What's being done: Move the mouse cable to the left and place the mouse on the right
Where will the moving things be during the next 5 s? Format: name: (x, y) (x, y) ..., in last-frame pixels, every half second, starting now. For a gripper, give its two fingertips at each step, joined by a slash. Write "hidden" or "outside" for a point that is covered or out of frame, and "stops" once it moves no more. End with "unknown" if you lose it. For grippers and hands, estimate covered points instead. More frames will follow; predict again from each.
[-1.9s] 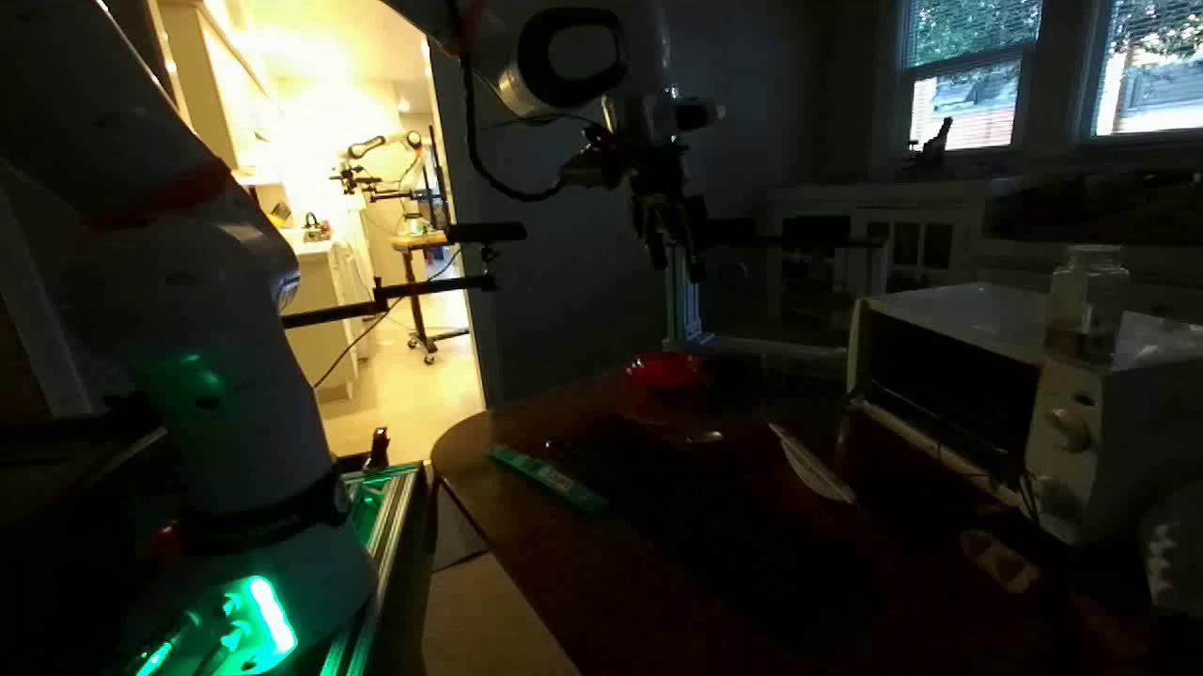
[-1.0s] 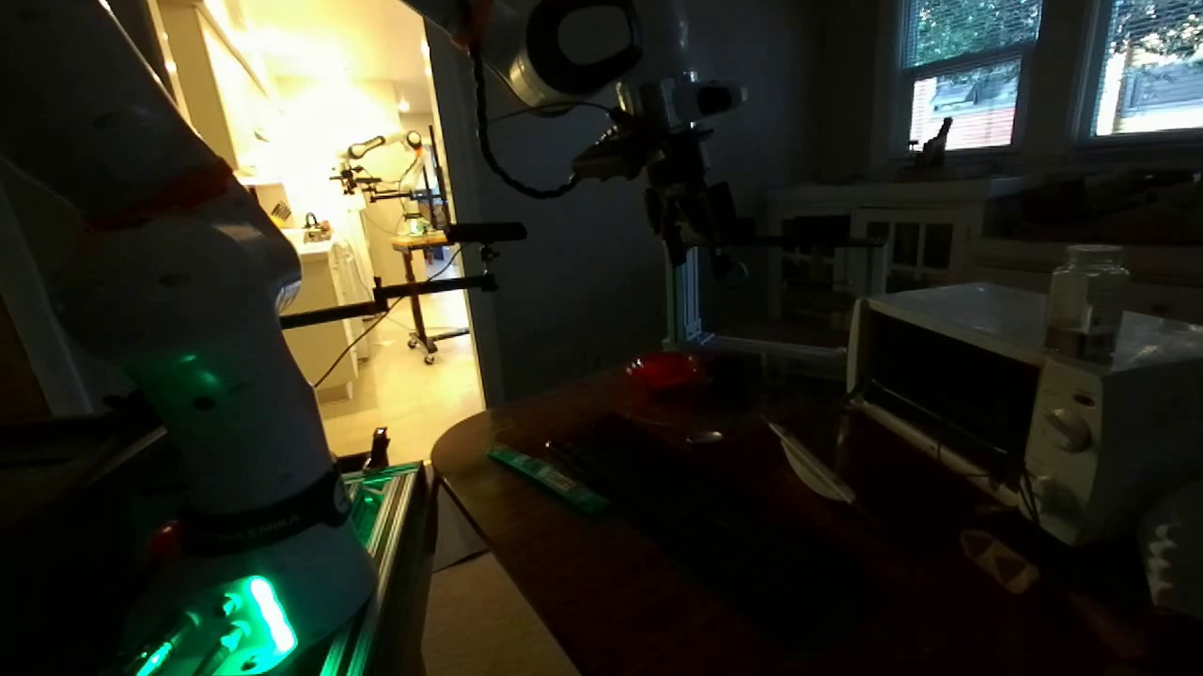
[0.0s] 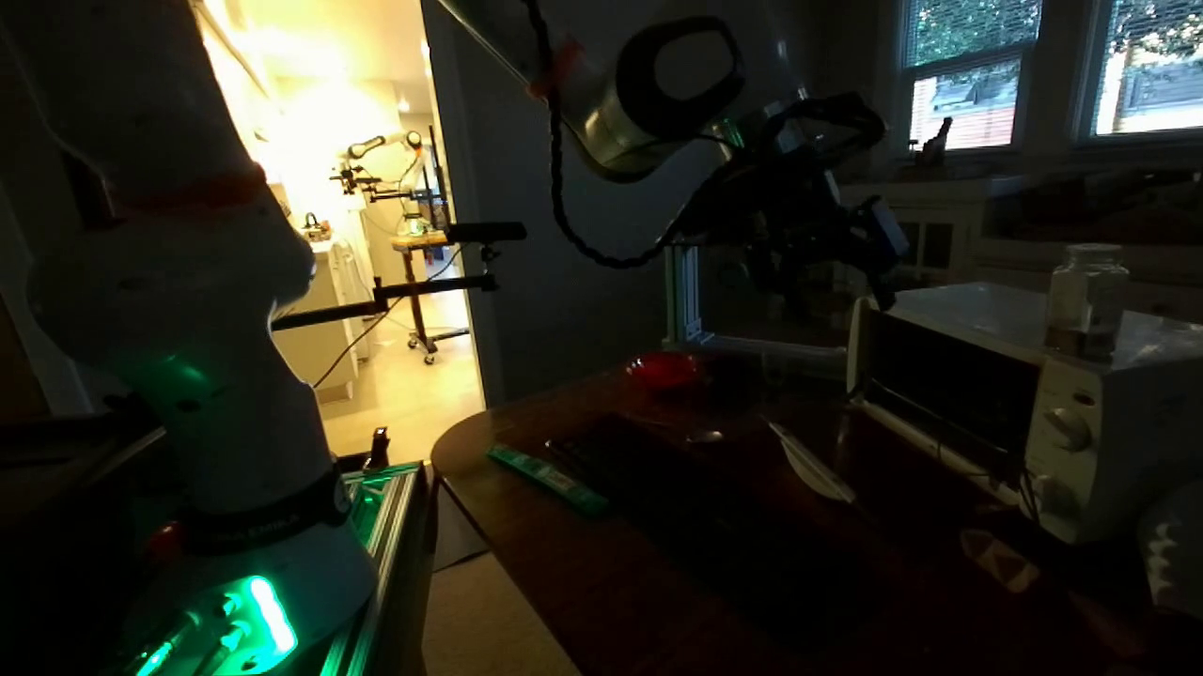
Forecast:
black cable: (1000, 473) (1000, 473) (1000, 473) (1000, 473) (1000, 473) (1000, 473) (1000, 473) (1000, 476) (994, 482) (969, 470) (962, 452)
small beige toy: (1000, 560) (1000, 560) (1000, 560) (1000, 560) (1000, 560) (1000, 560) (1000, 560) (999, 560) (990, 561) (976, 561) (976, 561)
black robot gripper: (801, 327)/(887, 308) (852, 371)/(937, 355) (887, 399)/(973, 383) (926, 423)/(1018, 400) (968, 474)/(1065, 455) (977, 511)/(1069, 501) (983, 519)/(1057, 511) (1010, 522)/(1047, 518) (1007, 518)/(1023, 517) (966, 489)/(981, 487) (964, 450)/(979, 448)

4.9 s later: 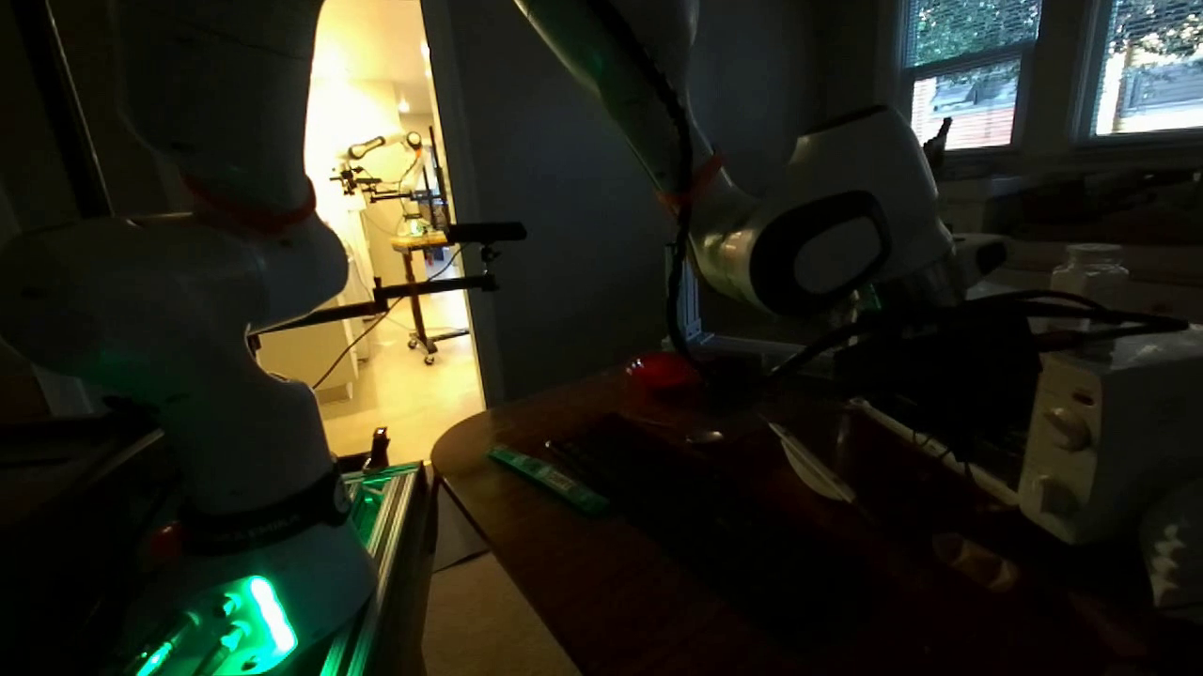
black cable: (959, 454) (971, 447) (986, 456) (1002, 464) (1028, 474) (1031, 476) (1023, 479) (1004, 484) (985, 490) (977, 495) (988, 489)
toaster oven door with white handle: (887, 466) (887, 466) (887, 466) (888, 464) (896, 436) (904, 423) stops
black robot gripper: (959, 458)/(974, 456) (978, 430)/(994, 428) (994, 430)/(1010, 427) (1010, 430)/(1025, 426) (1024, 425)/(1039, 421) (1026, 433)/(1041, 429) (1012, 451)/(1027, 447) (976, 480)/(992, 477) (941, 509)/(956, 506) (914, 526)/(931, 525) (907, 502)/(961, 500)

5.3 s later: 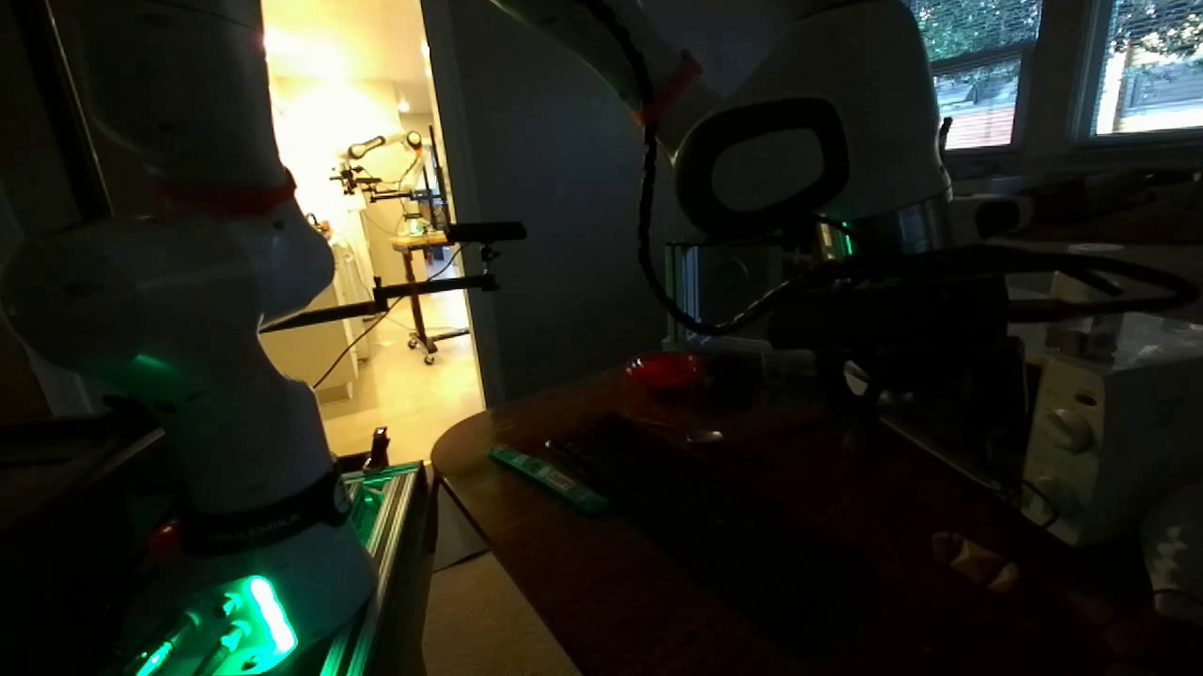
black cable: (998, 481) (1009, 469) (1014, 469) (1015, 476) (1014, 482) (1015, 485) (1019, 489) (1024, 493) (1030, 484) (1043, 489) (1108, 482)
black robot gripper: (910, 473)/(998, 471) (934, 433)/(1035, 417) (962, 427)/(1056, 404) (962, 449)/(1055, 423) (963, 459)/(1020, 443) (985, 459)/(1009, 452) (995, 461)/(1015, 455) (1004, 463)/(1021, 458) (1020, 439)/(1039, 433) (1072, 427)/(1093, 417) (1173, 432)/(1189, 418)

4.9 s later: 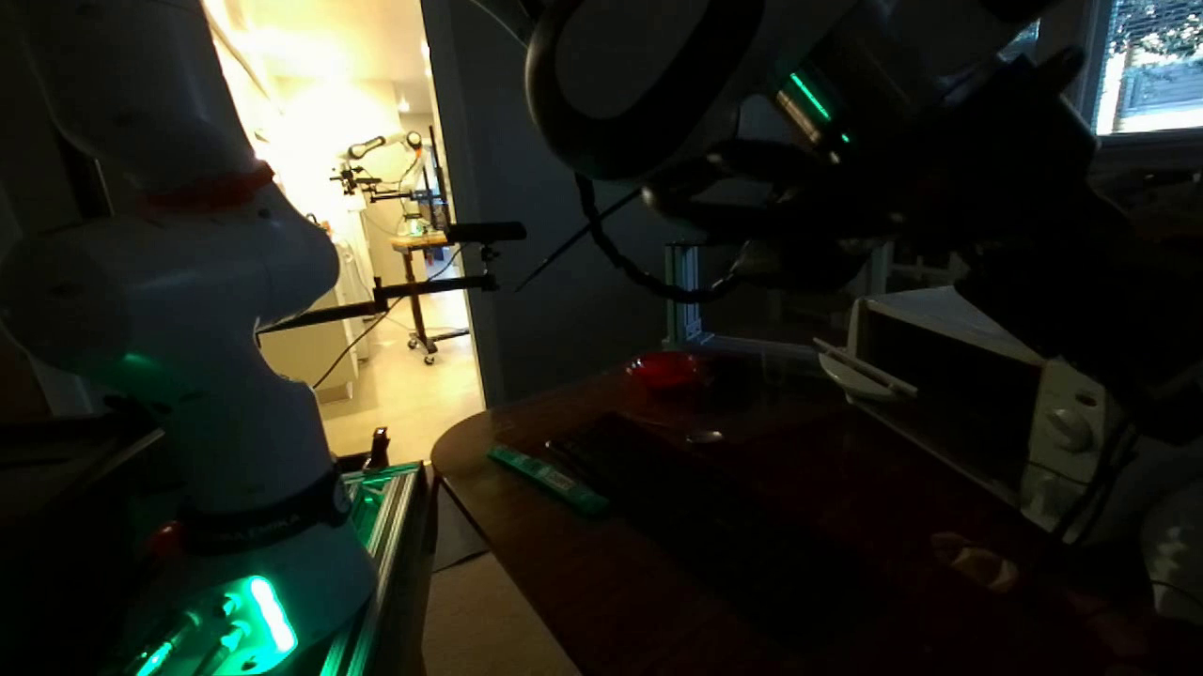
black cable: (1101, 484) (1126, 469) (1116, 456) (1123, 429) (1130, 374) (1137, 319) (1146, 371) (1106, 376) (1031, 365) (841, 369) (786, 356)
black robot gripper: (1165, 439)/(1186, 426) (1201, 376)/(1201, 357) (1201, 310)/(1201, 291) (1201, 250)/(1201, 232) (1201, 156)/(1201, 138) (1201, 63)/(1201, 44) (1201, 109)/(1201, 90) (1101, 234)/(1106, 219) (964, 360)/(976, 350) (839, 331)/(852, 324) (791, 306)/(805, 300)

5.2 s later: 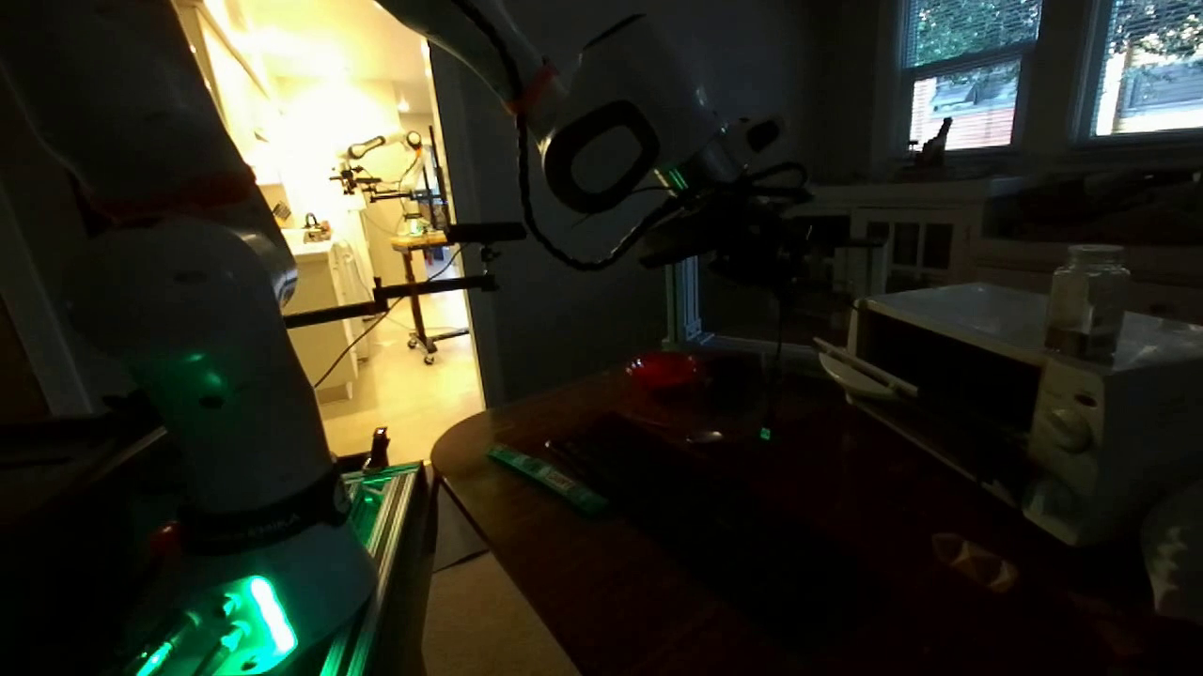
black cable: (778, 349) (825, 296) (872, 242) (874, 247) (847, 291) (784, 320) (703, 353) (649, 423) (633, 476) stops
black robot gripper: (780, 297)/(793, 291) (804, 224)/(815, 215) (828, 151)/(837, 140) (855, 137)/(863, 126) (819, 213)/(829, 204) (756, 262)/(768, 256) (687, 290)/(702, 288) (652, 315)/(688, 315) (684, 320)/(756, 316) (772, 323)/(871, 309) (861, 325)/(985, 302)

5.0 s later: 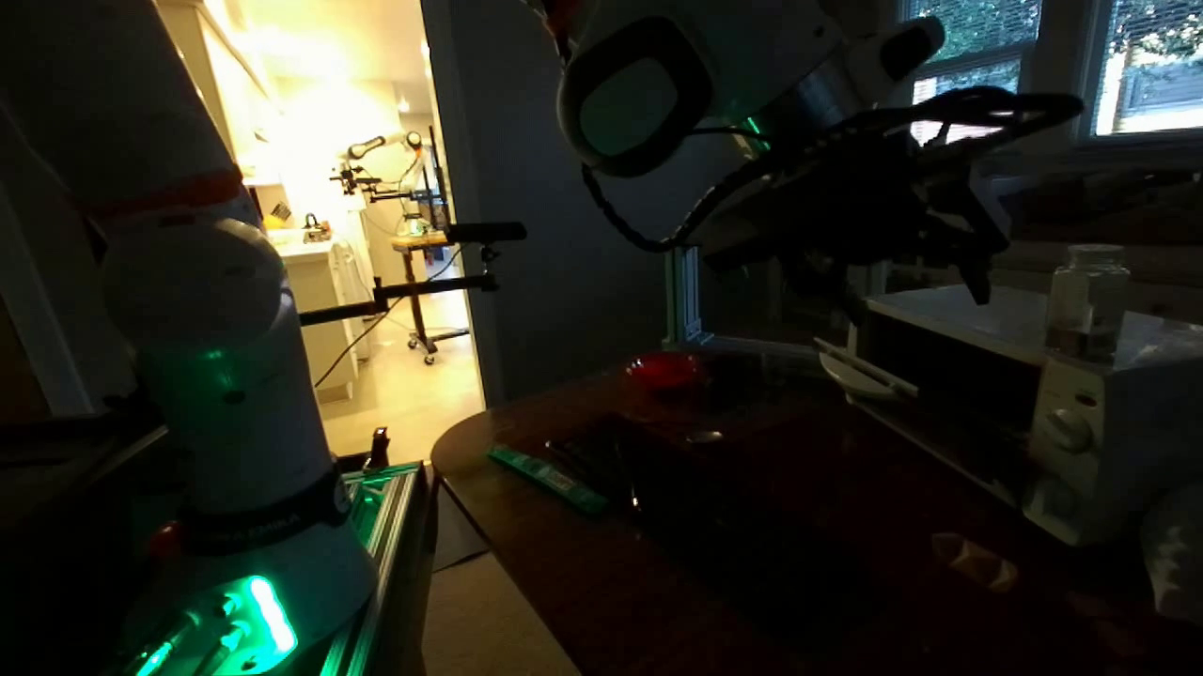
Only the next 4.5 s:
black robot gripper: (861, 325)/(985, 302) (908, 372)/(1032, 351) (954, 418)/(1078, 399) (974, 447)/(1088, 432) (987, 466)/(1092, 456) (999, 483)/(1097, 479) (1011, 496)/(1077, 494) (1021, 510)/(1045, 509) (1021, 508)/(1034, 508) (996, 465)/(1011, 465)

